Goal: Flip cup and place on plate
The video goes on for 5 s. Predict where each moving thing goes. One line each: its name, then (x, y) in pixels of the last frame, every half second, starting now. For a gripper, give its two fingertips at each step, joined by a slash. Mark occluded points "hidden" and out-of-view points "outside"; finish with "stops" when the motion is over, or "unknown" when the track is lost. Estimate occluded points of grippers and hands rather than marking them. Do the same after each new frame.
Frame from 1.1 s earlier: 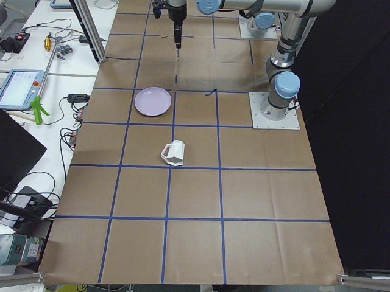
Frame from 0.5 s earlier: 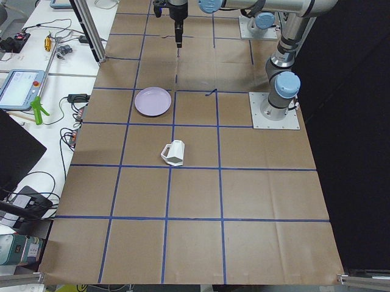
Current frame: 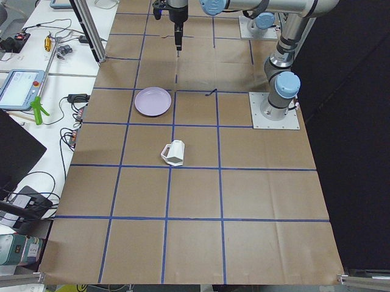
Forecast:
white faceted cup: (174, 153) (174, 153) (174, 153) (174, 153) (174, 153) (174, 153) (174, 153) (174, 153) (173, 151) (167, 134) (161, 116)
black robot gripper: (179, 50)/(179, 46) (185, 78)/(185, 73) (192, 106)/(192, 100) (189, 131)/(189, 124) (177, 153)/(177, 146) (165, 175)/(166, 167) (167, 170)/(168, 163) (169, 165)/(170, 160) (170, 159)/(170, 154) (164, 140)/(164, 136) (158, 121)/(158, 117)

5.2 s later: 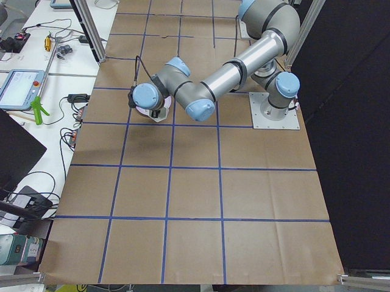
white faceted cup: (158, 110) (151, 95) (151, 95) stops
black robot gripper: (156, 114)/(156, 110) (150, 94)/(150, 91) (151, 92)/(151, 89) (152, 91)/(152, 88) (152, 91)/(151, 87) (153, 85)/(151, 81) (162, 65)/(159, 60) (173, 47)/(171, 42) (183, 45)/(182, 40) stops

